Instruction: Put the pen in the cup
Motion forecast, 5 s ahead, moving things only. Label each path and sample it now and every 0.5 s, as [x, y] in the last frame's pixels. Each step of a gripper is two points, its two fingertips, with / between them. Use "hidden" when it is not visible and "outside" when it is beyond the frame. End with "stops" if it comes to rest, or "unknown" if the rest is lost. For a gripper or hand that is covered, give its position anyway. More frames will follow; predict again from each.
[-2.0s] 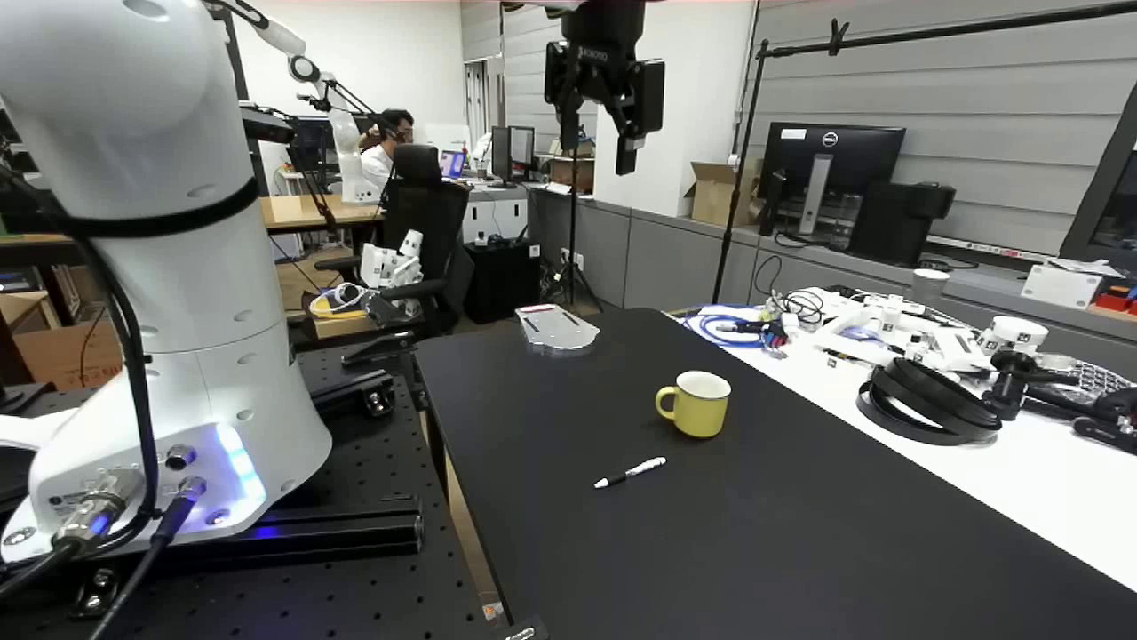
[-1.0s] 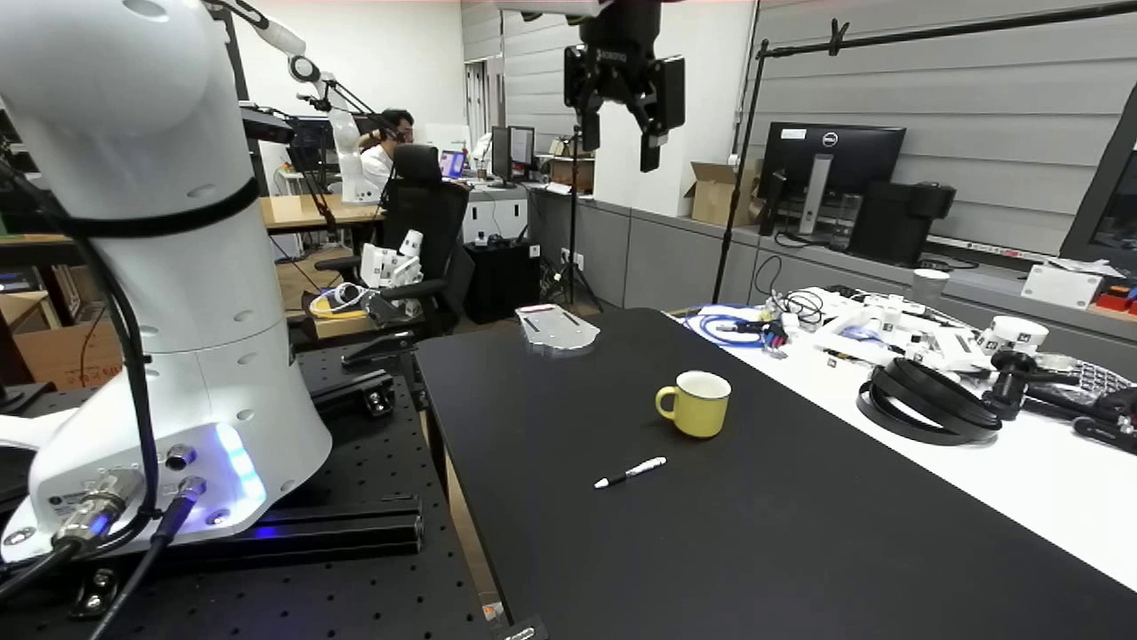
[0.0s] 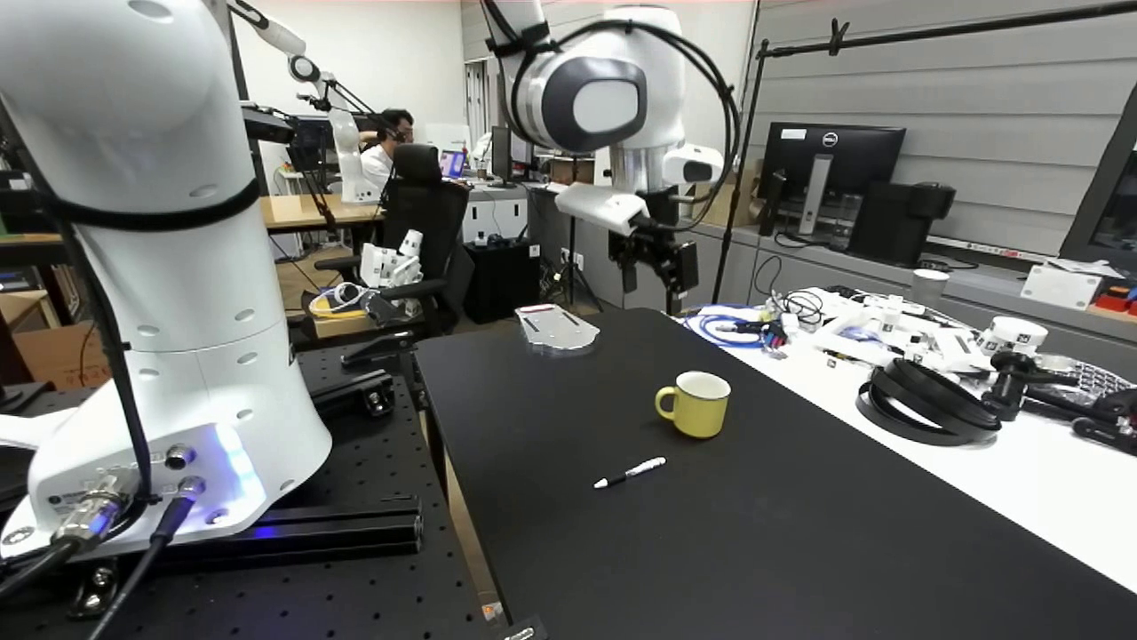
gripper: [674, 312]/[634, 292] [675, 337]/[636, 314] [657, 380]/[620, 355] [643, 436]/[610, 407] [653, 477]/[621, 444] [651, 486]/[628, 461] [651, 474]/[644, 466] [664, 462]/[664, 462] [669, 456]/[656, 445] [637, 438]/[610, 413] [627, 447]/[596, 417]

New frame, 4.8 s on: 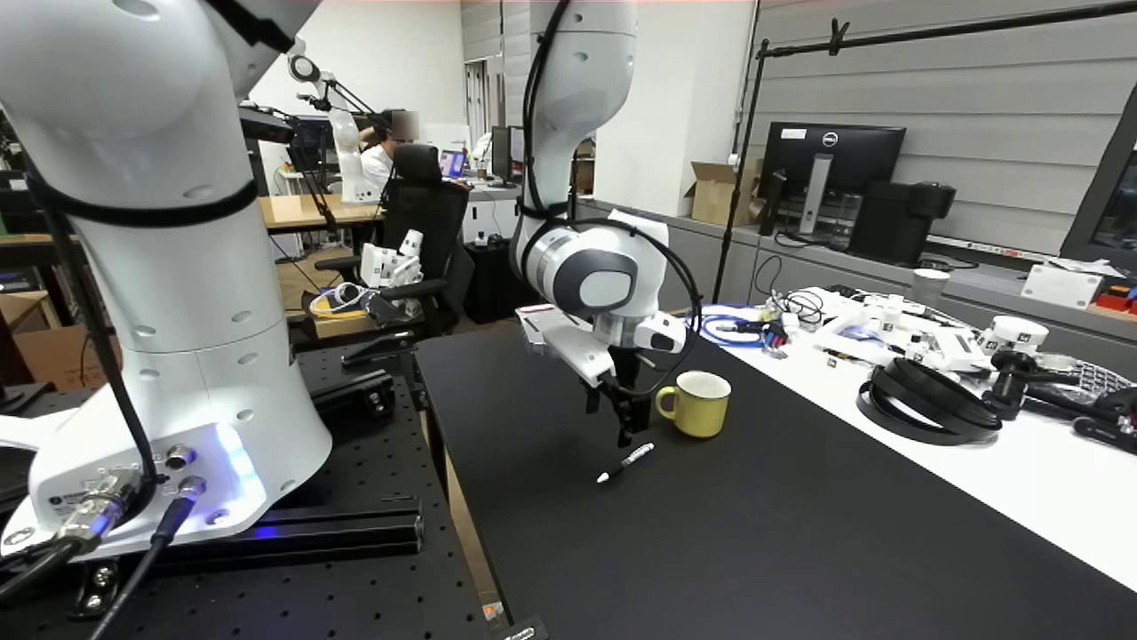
black and white pen: [625, 462] [625, 462] [625, 462] [627, 464] [643, 460] [673, 446] [687, 427] [691, 401] [676, 360] [675, 327] [688, 337]
gripper: [626, 443]/[595, 413] [632, 457]/[600, 426] [633, 471]/[606, 446] [625, 470]/[615, 461] [638, 468]/[634, 464] [673, 449]/[668, 445] [682, 423]/[678, 418] [693, 409]/[690, 404] [670, 362]/[669, 359] [669, 315]/[670, 312] [684, 328]/[687, 325]

